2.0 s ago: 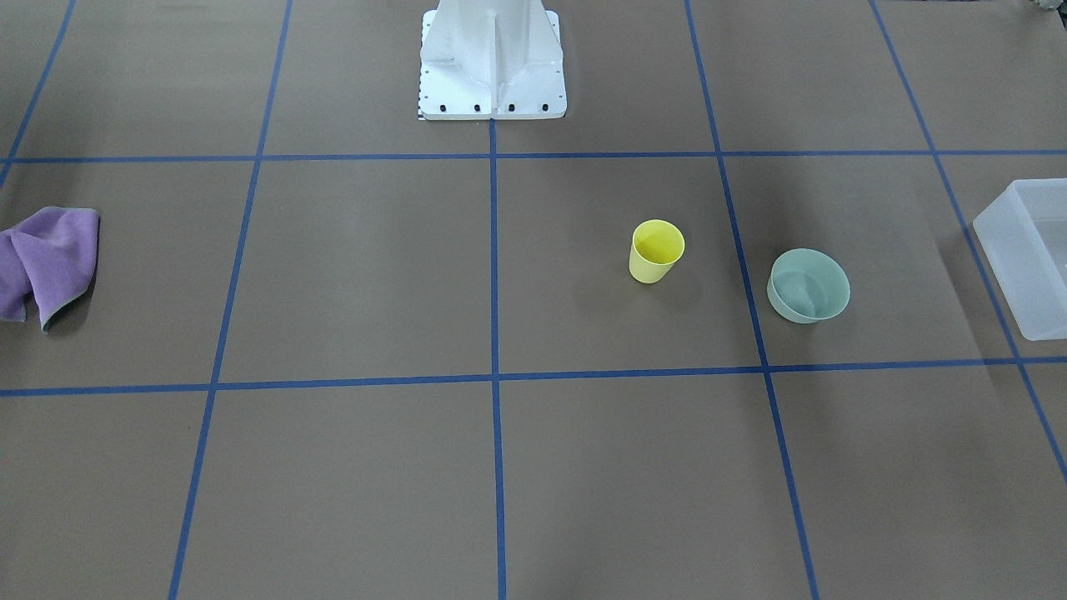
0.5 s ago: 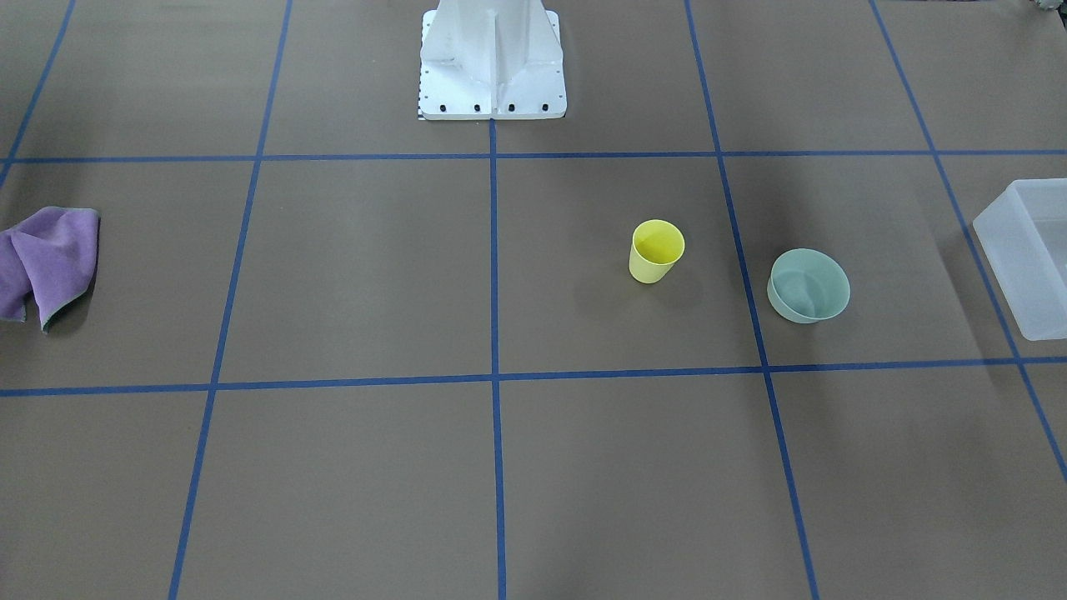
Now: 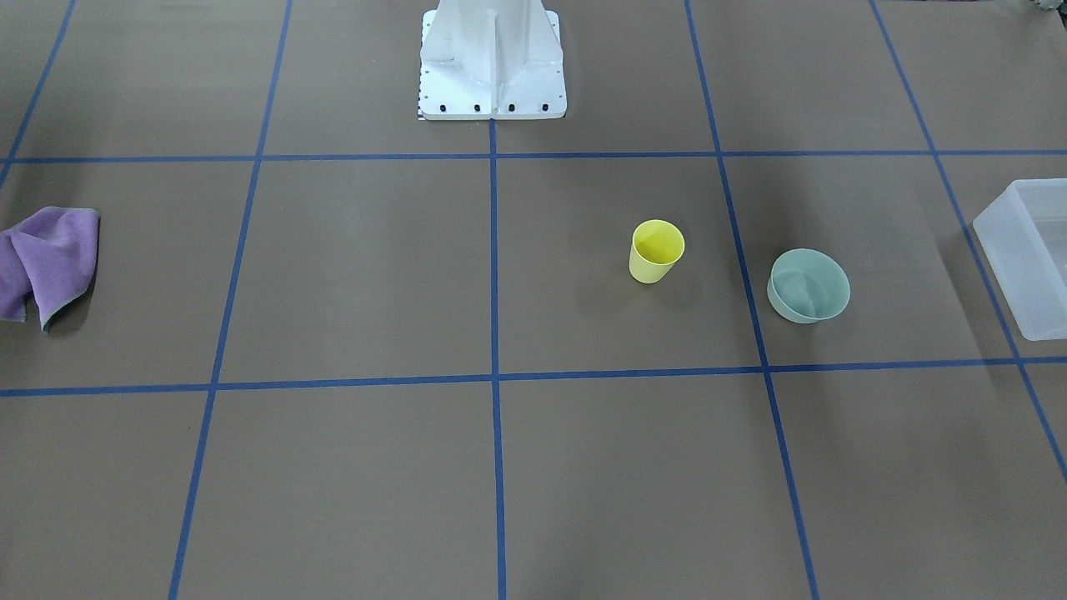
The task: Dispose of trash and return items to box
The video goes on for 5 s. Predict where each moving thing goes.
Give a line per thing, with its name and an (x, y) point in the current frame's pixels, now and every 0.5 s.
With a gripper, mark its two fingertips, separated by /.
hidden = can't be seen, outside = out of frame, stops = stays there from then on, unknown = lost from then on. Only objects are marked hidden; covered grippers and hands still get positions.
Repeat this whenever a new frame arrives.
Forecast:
pale green bowl: (809, 285) (809, 285) (809, 285) (809, 285) (809, 285) (808, 291) (831, 294) (913, 281) (964, 273) hidden hidden
robot's left gripper: outside outside outside/(1039, 315) (935, 296)/(881, 299) (870, 292)/(819, 294) (860, 300)/(820, 300) (832, 298)/(831, 298) (893, 281)/(892, 281) (1055, 266)/(1054, 266) outside outside

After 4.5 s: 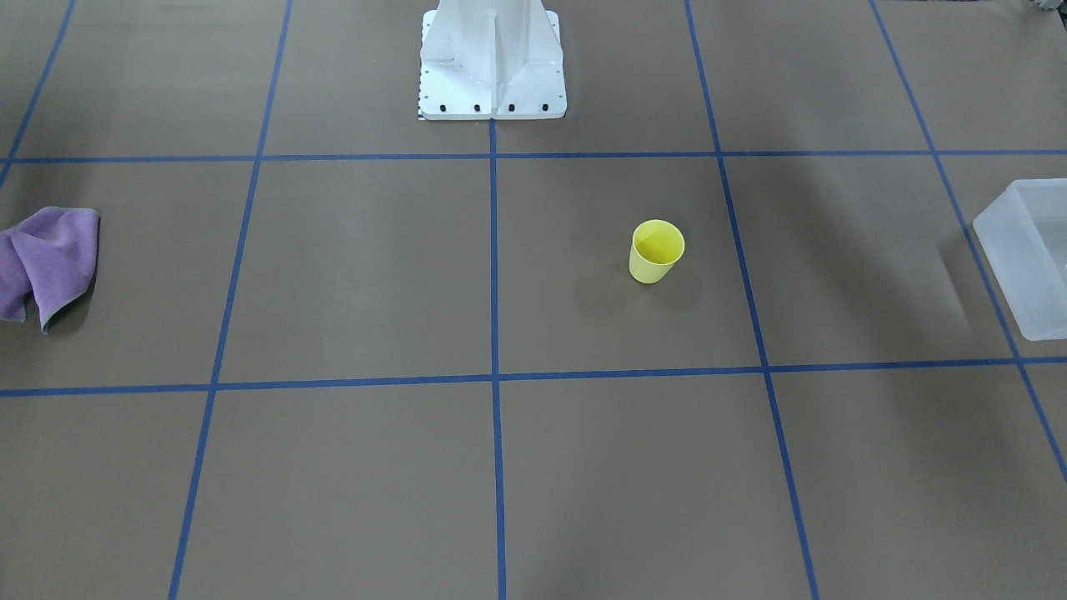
robot's left gripper: outside outside outside outside outside outside outside outside outside outside outside/(1017, 214)

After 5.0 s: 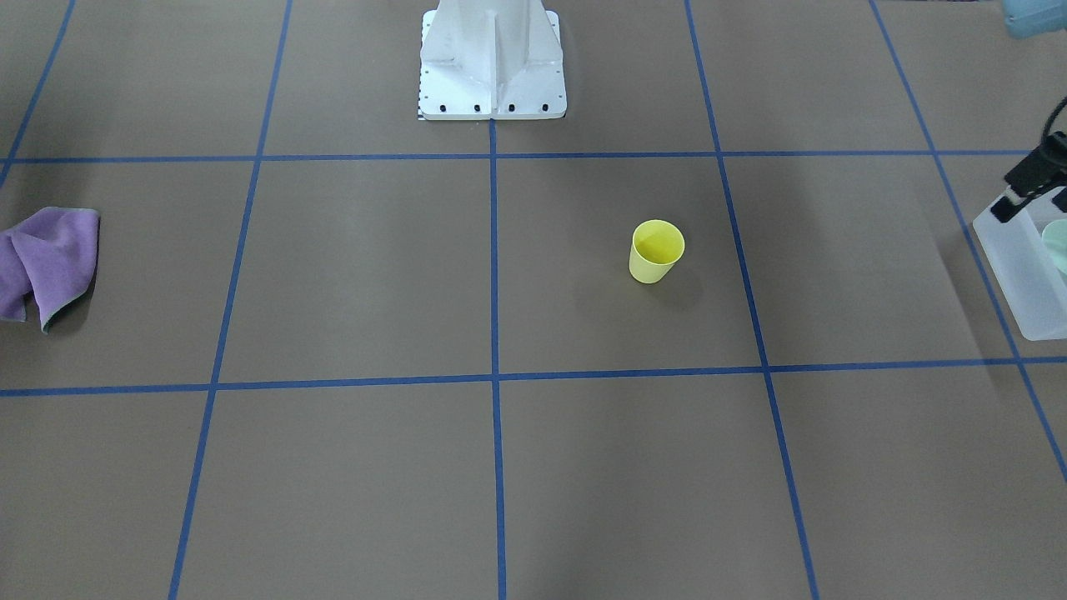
yellow cup: (655, 252) (655, 252) (655, 252) (655, 252) (655, 252) (676, 244) (731, 222) (775, 205) hidden hidden hidden
robot's left gripper: (1063, 208)/(1006, 216) (872, 229)/(817, 240) (747, 223)/(696, 234) (713, 224)/(663, 235) (698, 232)/(657, 242) (668, 245)/(666, 245) (695, 218)/(694, 218) (841, 203)/(839, 204) (1058, 216)/(1056, 217) outside outside

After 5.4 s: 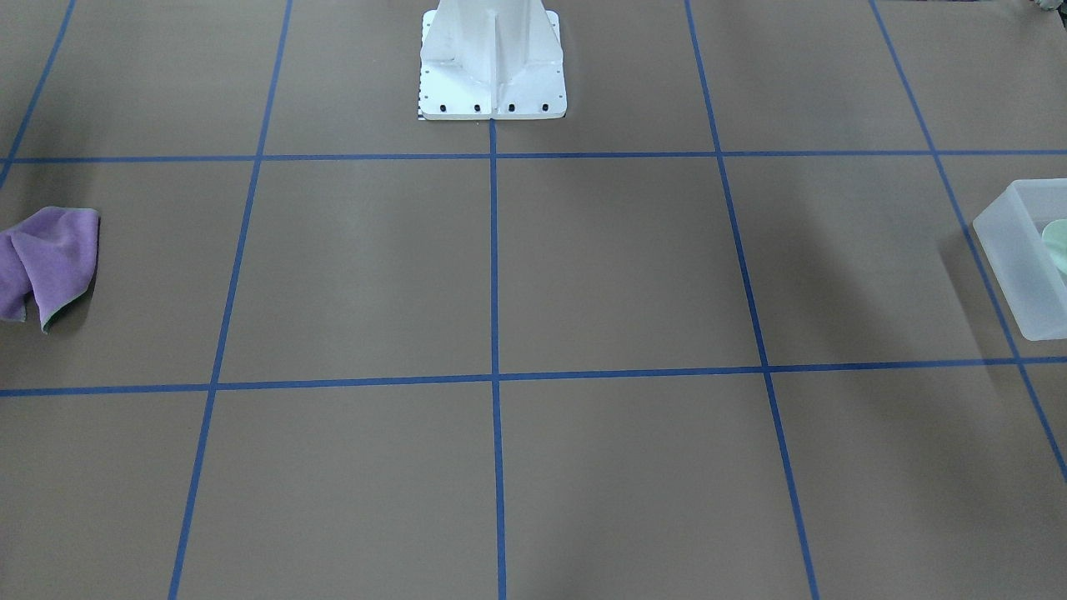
translucent plastic box: (1030, 257) (1033, 269) (1035, 280) stops
robot's right gripper: outside outside outside outside outside outside outside outside outside outside (8, 232)/outside

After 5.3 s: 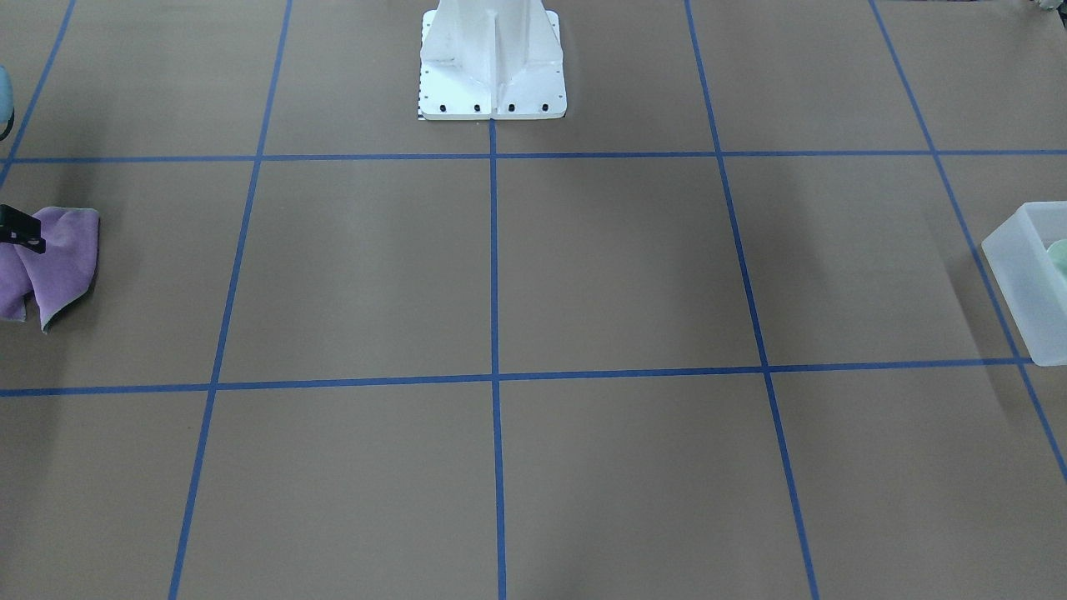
robot's right gripper: (37, 242)/outside (49, 255)/outside (41, 264)/(32, 265) outside outside outside outside outside outside outside outside

